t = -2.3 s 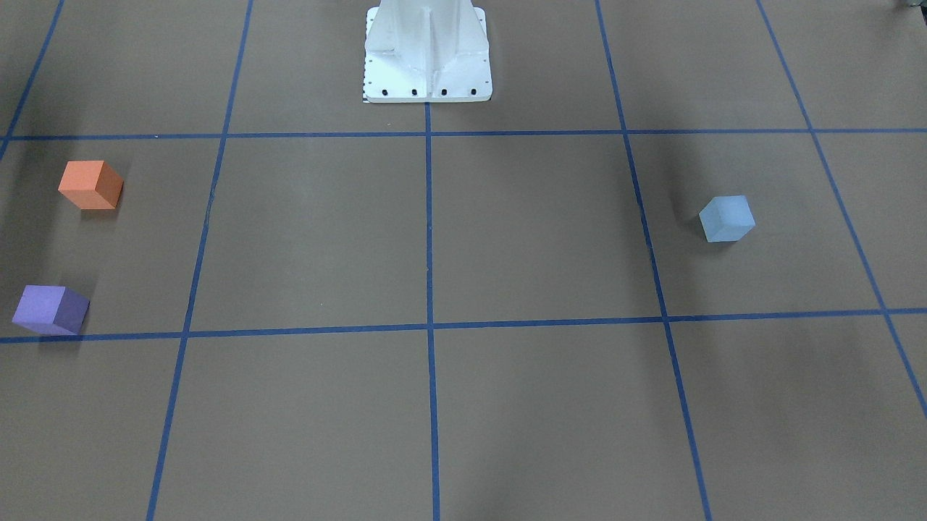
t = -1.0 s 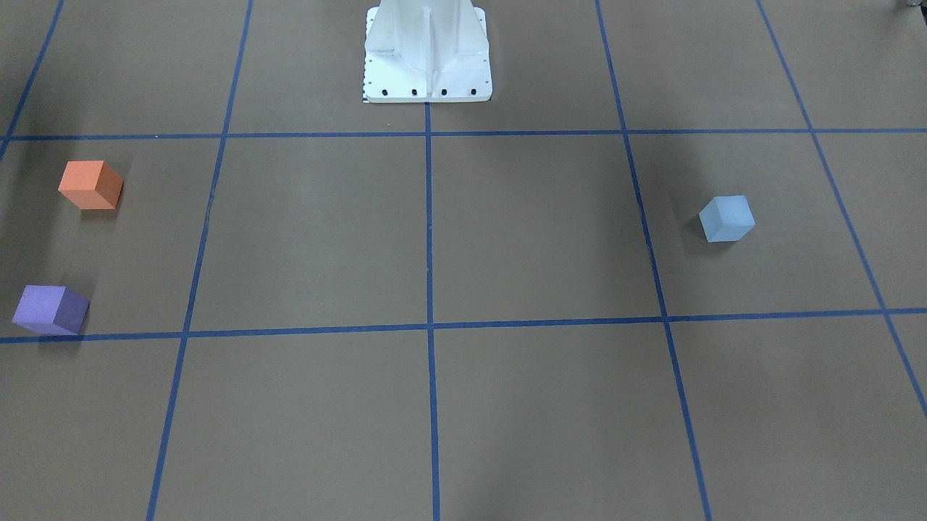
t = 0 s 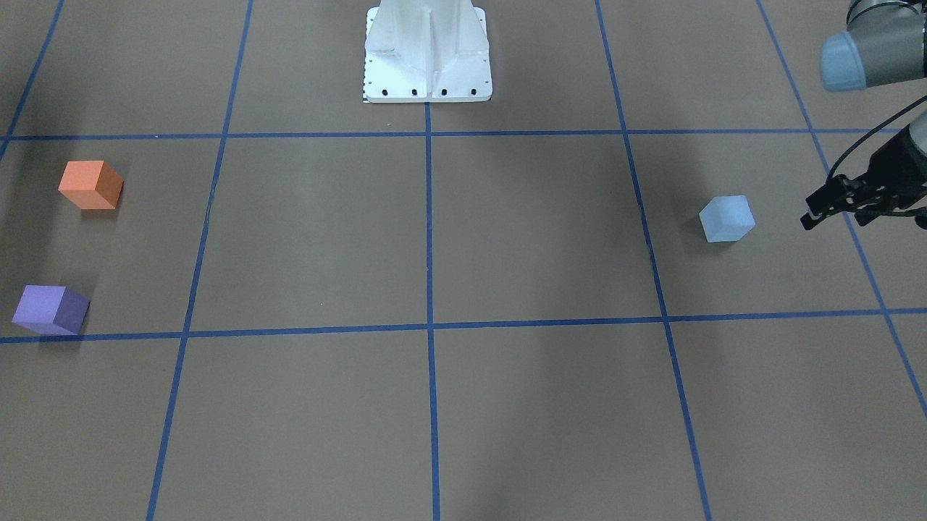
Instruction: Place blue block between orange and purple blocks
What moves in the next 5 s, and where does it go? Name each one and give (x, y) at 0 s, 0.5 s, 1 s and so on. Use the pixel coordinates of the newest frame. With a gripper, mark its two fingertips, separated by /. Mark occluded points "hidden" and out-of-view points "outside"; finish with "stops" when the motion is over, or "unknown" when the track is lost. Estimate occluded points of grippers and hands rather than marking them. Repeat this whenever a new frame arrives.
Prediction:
light blue block: (727, 219) (727, 219) (727, 219) (729, 219) (731, 220) (680, 215) (593, 208) (508, 203) (439, 223) (423, 234) (425, 242)
robot's left gripper: (856, 222)/(805, 225) (789, 220)/(741, 222) (764, 216)/(716, 217) (755, 214)/(708, 215) (751, 217)/(714, 218) (732, 206)/(703, 206) (673, 198)/(641, 199) (521, 194)/(489, 196) (443, 216)/(413, 217) (439, 232)/(411, 232) (443, 241)/(415, 241)

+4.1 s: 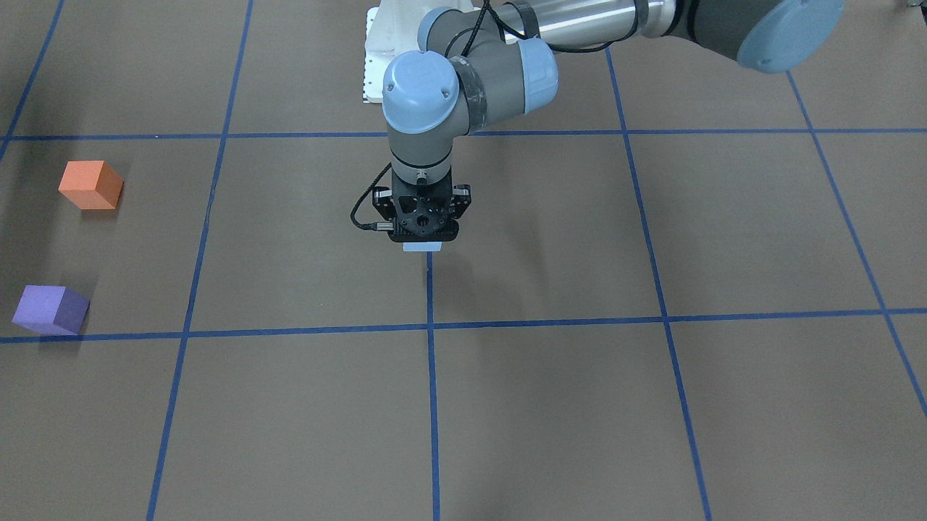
robot's left gripper: (439, 223)/(409, 223) (440, 235)/(412, 235) (445, 241)/(413, 241) (450, 232)/(399, 233) (493, 194)/(434, 195) (625, 179)/(565, 178) (752, 184)/(688, 181) (846, 186)/(777, 181) (859, 188)/(790, 184) stops
robot's right gripper: outside outside outside outside outside (187, 214)/(123, 224) (391, 190)/(329, 196) (451, 206)/(396, 211) (452, 226)/(400, 230) (456, 241)/(406, 245) (452, 246)/(409, 249)

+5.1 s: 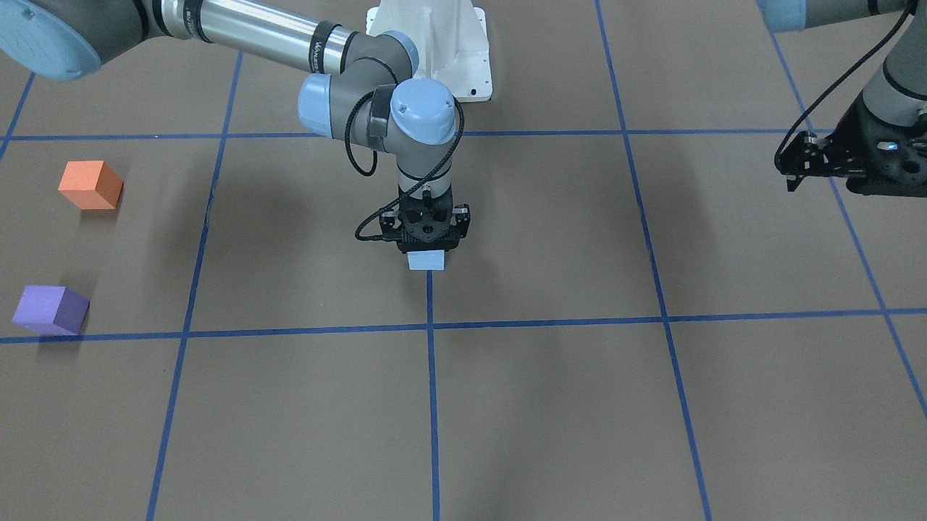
light blue block: (426, 246) (317, 244) (208, 241) (99, 239) (44, 245) (50, 245) (64, 243) (73, 242) stops
robot's left gripper: (861, 190)/(791, 186) (884, 188)/(813, 185) outside/(883, 184) outside outside outside stops
robot's right gripper: (449, 247)/(413, 249) (419, 233)/(386, 234) (284, 230)/(247, 233) (133, 239)/(94, 244) (72, 247)/(36, 252) (65, 253)/(31, 256) (95, 246)/(63, 249) (104, 243)/(73, 245) (104, 244)/(71, 246) (110, 241)/(56, 244) (60, 245)/(4, 249)

